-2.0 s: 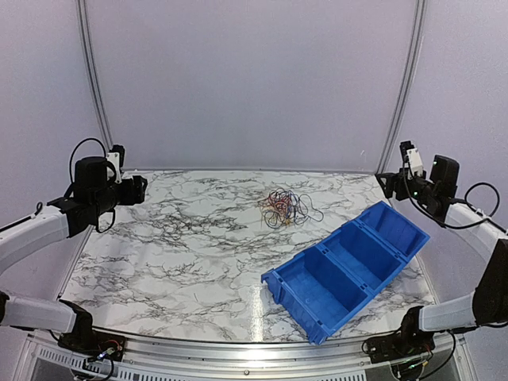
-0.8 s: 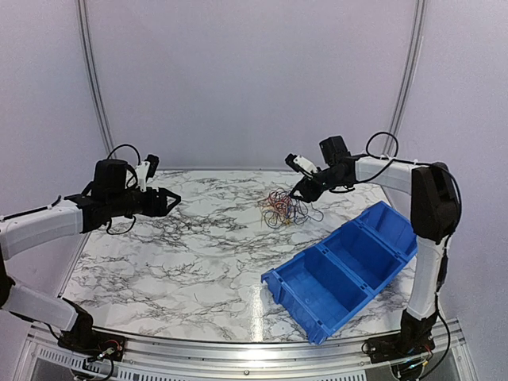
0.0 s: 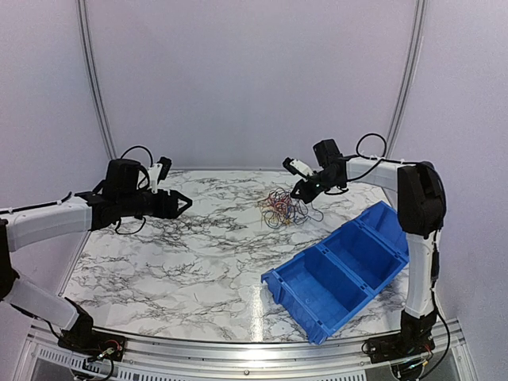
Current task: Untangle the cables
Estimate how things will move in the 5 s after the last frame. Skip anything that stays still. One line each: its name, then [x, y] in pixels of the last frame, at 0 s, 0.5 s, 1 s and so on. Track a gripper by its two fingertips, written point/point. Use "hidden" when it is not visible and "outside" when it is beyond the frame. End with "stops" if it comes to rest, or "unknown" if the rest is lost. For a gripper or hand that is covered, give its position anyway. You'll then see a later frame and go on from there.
tangle of red and yellow cables: [279, 209] [279, 207] [282, 210] [286, 213] [286, 219] stops
thin blue cable: [292, 207] [292, 200] [294, 198] [296, 180] [314, 99] [323, 106] [349, 156] [376, 173] [395, 192] [391, 217] [392, 230]
thin blue cable: [302, 210] [302, 210] [303, 210] [305, 215] [306, 220] stops
thin blue cable: [277, 216] [277, 216] [277, 216] [279, 219] [276, 224] [269, 233] stops
robot's left gripper: [176, 201]/[192, 203] [235, 194]/[256, 194] [271, 194]/[290, 192] [284, 189]/[296, 187] [279, 191]/[290, 189] [271, 196]/[286, 194] [235, 153]/[255, 151] [190, 180]/[214, 190] [185, 188]/[211, 198] [190, 190]/[217, 198] [194, 189]/[220, 198]
robot's right gripper: [292, 196]/[292, 196] [296, 172]/[296, 172] [297, 165]/[297, 165] [303, 133]/[303, 133] [338, 56]/[338, 56] [354, 63]/[354, 63] [357, 112]/[357, 112] [380, 128]/[381, 128] [409, 155]/[409, 155] [404, 194]/[404, 194] [394, 218]/[401, 216]

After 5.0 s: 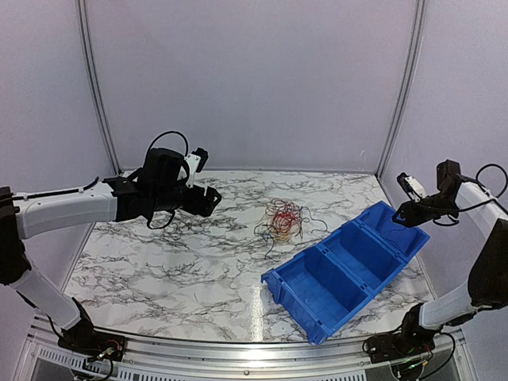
thin blue cable: [306, 221] [306, 221] [306, 221] [306, 221] [306, 221] [306, 221] [306, 221] [306, 221] [303, 213] [294, 206] [291, 201]
robot's left gripper: [195, 189]/[220, 198] [203, 193]/[226, 204] [209, 209]/[228, 214] [206, 212]/[225, 217] [205, 212]/[223, 215] [201, 213]/[221, 215] [197, 213]/[218, 216] [197, 219]/[219, 222] [206, 217]/[228, 219] [250, 189]/[270, 191] [274, 192]/[287, 192]
robot's right gripper: [393, 219]/[402, 216] [369, 193]/[377, 189] [321, 186]/[326, 182] [299, 206]/[302, 197] [298, 213]/[300, 204] [295, 208]/[297, 199] [295, 218]/[296, 210] [295, 206]/[295, 206] [292, 187]/[292, 186] [285, 172]/[285, 171] [277, 164]/[277, 164]

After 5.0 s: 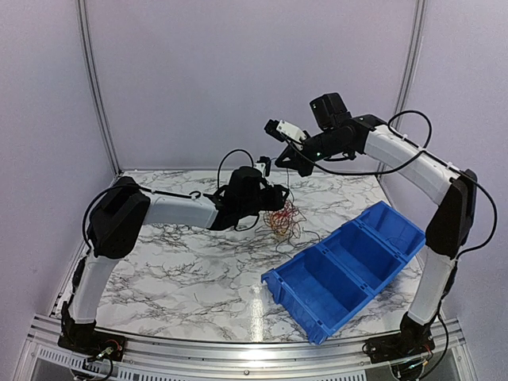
thin blue cable: [291, 203] [283, 153] [289, 102] [314, 113] [299, 137] [302, 147] [310, 141] [314, 146] [310, 148] [317, 151] [337, 150]
robot's left gripper: [274, 192]/[287, 192] [277, 202]/[285, 201] [272, 205]/[279, 204] [259, 203]/[274, 204] [212, 159]/[235, 165] [181, 181]/[205, 187] [177, 180]/[202, 184] [176, 180]/[200, 183] [174, 179]/[198, 181] [173, 179]/[196, 181] [168, 178]/[192, 178]
robot's right gripper: [277, 164]/[277, 164] [277, 101]/[277, 101] [317, 43]/[317, 43] [326, 54]/[326, 54] [320, 85]/[320, 85] [313, 103]/[313, 103] [327, 101]/[327, 101] [327, 103]/[328, 103] [327, 108]/[327, 107] [327, 110]/[327, 110] [341, 106]/[341, 106]

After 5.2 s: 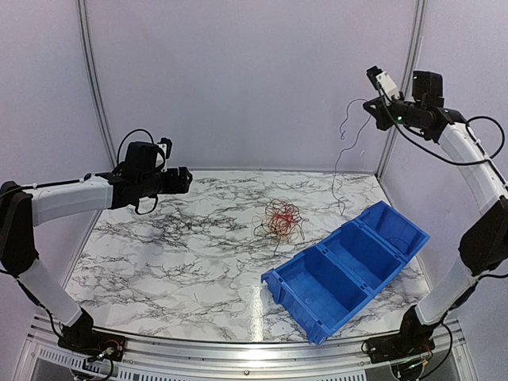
thin blue cable: [347, 149] [382, 157] [392, 170] [392, 195] [392, 223] [392, 233] stops
thin blue cable: [270, 233] [270, 233] [270, 233] [270, 233] [270, 233] [270, 233] [270, 233] [270, 233] [269, 233] [269, 218] [268, 192]
robot's left gripper: [167, 178]/[191, 177] [165, 177]/[190, 174] [160, 178]/[187, 173] [168, 181]/[193, 178] [170, 180]/[195, 177] [169, 182]/[194, 179] [177, 184]/[197, 183] [193, 192]/[209, 191] [195, 193]/[212, 192] [208, 201]/[224, 203] [237, 197]/[257, 202]
robot's right gripper: [364, 106]/[365, 106] [406, 119]/[406, 119] [415, 122]/[416, 122] [407, 172]/[408, 171] [401, 209]/[401, 209] [391, 230]/[401, 225] [370, 208]/[377, 202] [308, 212]/[312, 204] [277, 241]/[279, 232] [272, 217]/[272, 217] [271, 178]/[271, 178]

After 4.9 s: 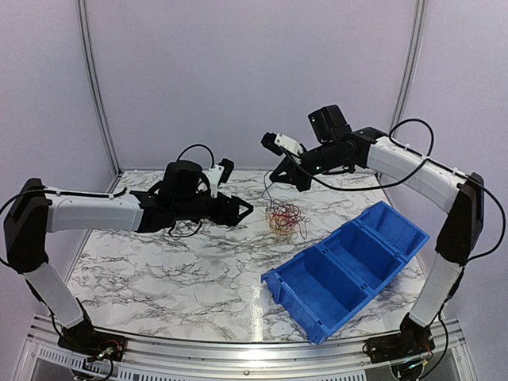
thin blue cable: [270, 197] [265, 177] [269, 158] [272, 162] [265, 183] [259, 190] [262, 193] [274, 170] [301, 163] [360, 149] [386, 179]
robot's left gripper: [233, 202]/[252, 208] [255, 192]/[273, 194] [267, 201]/[271, 202] [241, 215]/[252, 217] [210, 214]/[226, 219] [223, 217]/[240, 215] [253, 227]/[258, 226] [236, 244]/[236, 244] [225, 225]/[240, 225] [210, 154]/[237, 161] [194, 185]/[219, 192]
robot's right gripper: [271, 179]/[271, 179] [268, 157]/[269, 157] [276, 130]/[276, 129] [290, 130]/[290, 130] [281, 156]/[281, 156] [273, 165]/[273, 165] [272, 170]/[272, 170] [294, 129]/[294, 129] [327, 121]/[327, 121] [378, 111]/[379, 111] [407, 148]/[408, 148]

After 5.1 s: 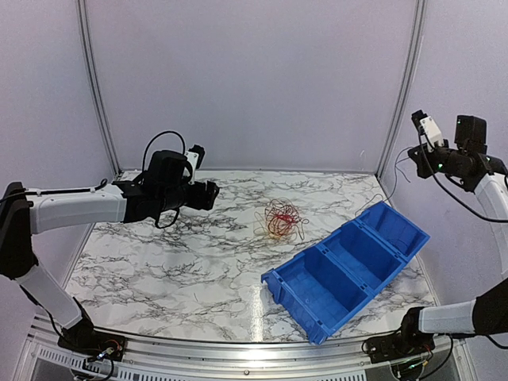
thin blue cable: [390, 183] [409, 192] [399, 219] [393, 231] [391, 235] stops
robot's left gripper: [193, 184]/[218, 190] [190, 181]/[216, 186] [191, 183]/[217, 186] [194, 182]/[220, 184] [194, 183]/[220, 184] [193, 182]/[219, 186] [192, 182]/[218, 188] [197, 188]/[221, 193] [199, 188]/[223, 193] [200, 189]/[223, 193] [204, 195]/[226, 200]
robot's right gripper: [409, 153]/[409, 153] [424, 160]/[424, 160] [406, 209]/[407, 209] [397, 226]/[397, 226] [393, 225]/[403, 220] [387, 200]/[399, 193] [340, 187]/[349, 177] [287, 185]/[291, 179] [281, 201]/[285, 195] [282, 203]/[286, 198] [281, 188]/[281, 187]

